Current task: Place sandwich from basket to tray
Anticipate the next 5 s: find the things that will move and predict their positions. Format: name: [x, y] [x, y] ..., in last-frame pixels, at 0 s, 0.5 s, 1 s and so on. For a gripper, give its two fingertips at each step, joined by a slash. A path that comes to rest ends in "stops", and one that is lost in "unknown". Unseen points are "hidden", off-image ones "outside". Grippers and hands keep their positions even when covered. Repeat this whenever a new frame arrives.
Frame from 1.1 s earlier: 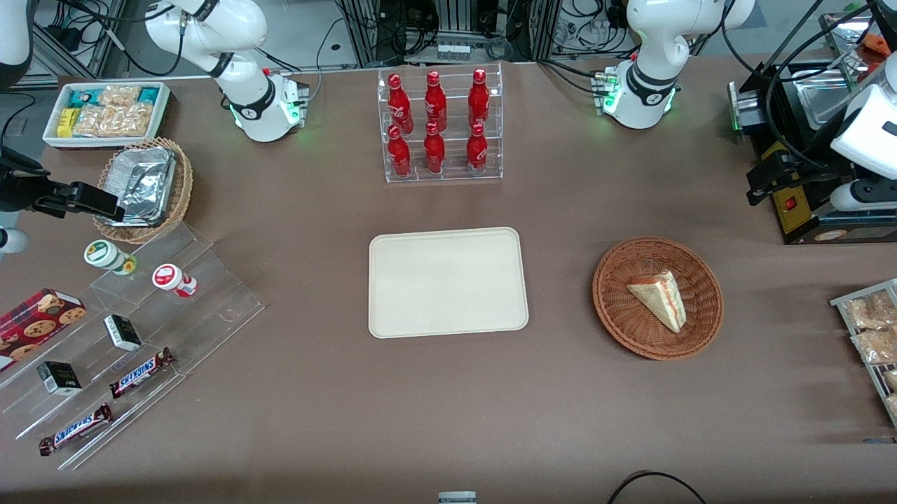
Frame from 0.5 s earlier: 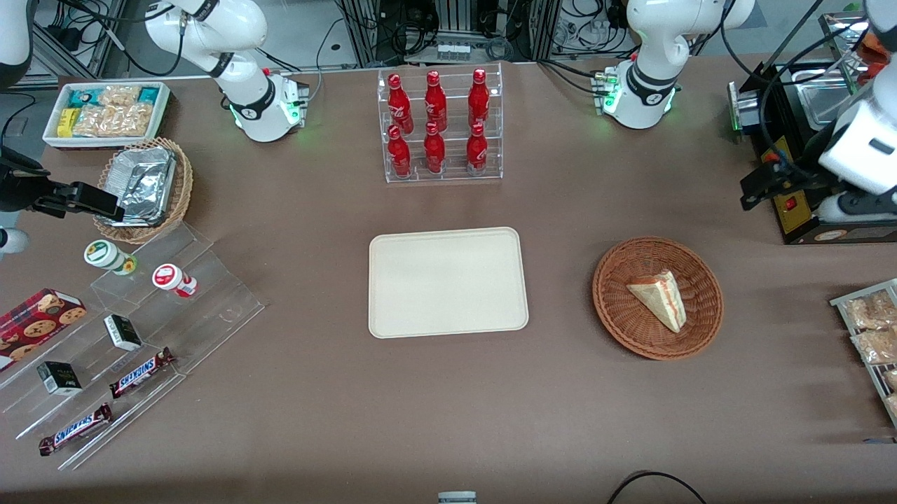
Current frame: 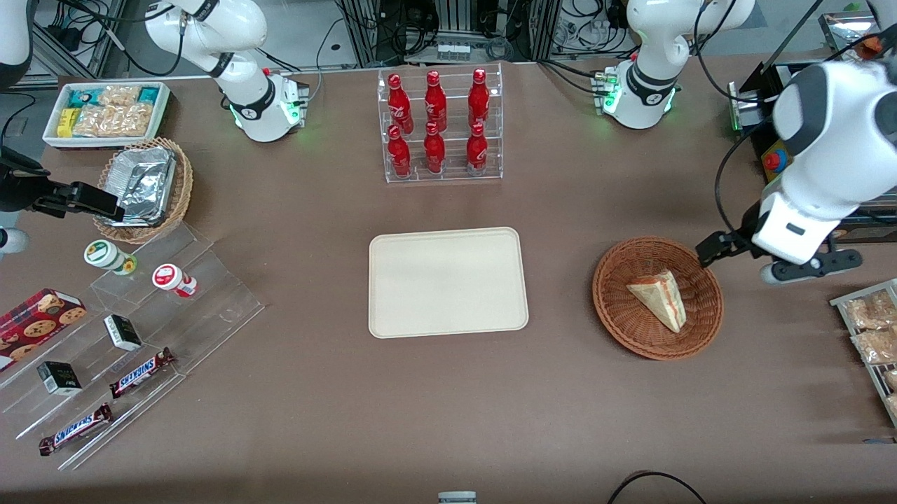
triangular sandwich: [660, 300] [660, 300] [660, 300] [660, 300] [660, 301] [645, 302] [618, 300] [540, 294] [481, 286] [455, 279] [453, 277]
gripper: [703, 264]/[749, 254] [675, 282]/[707, 263] [662, 291]/[690, 271] [653, 292]/[681, 273] [652, 293]/[668, 281] [655, 293]/[664, 287] [632, 285]/[639, 282] [535, 271]/[542, 270] [477, 265]/[484, 265] [454, 261]/[460, 261] [451, 264]/[458, 264]

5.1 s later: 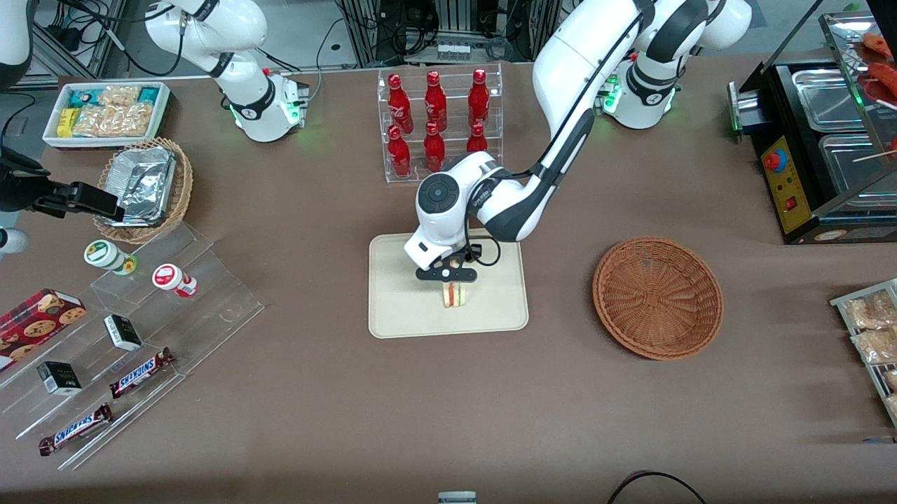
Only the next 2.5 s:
gripper: [449, 264]/[460, 264] [431, 270]/[470, 270] [492, 248]/[540, 241] [598, 228]/[652, 219] [686, 223]/[742, 217] [731, 218]/[788, 212]

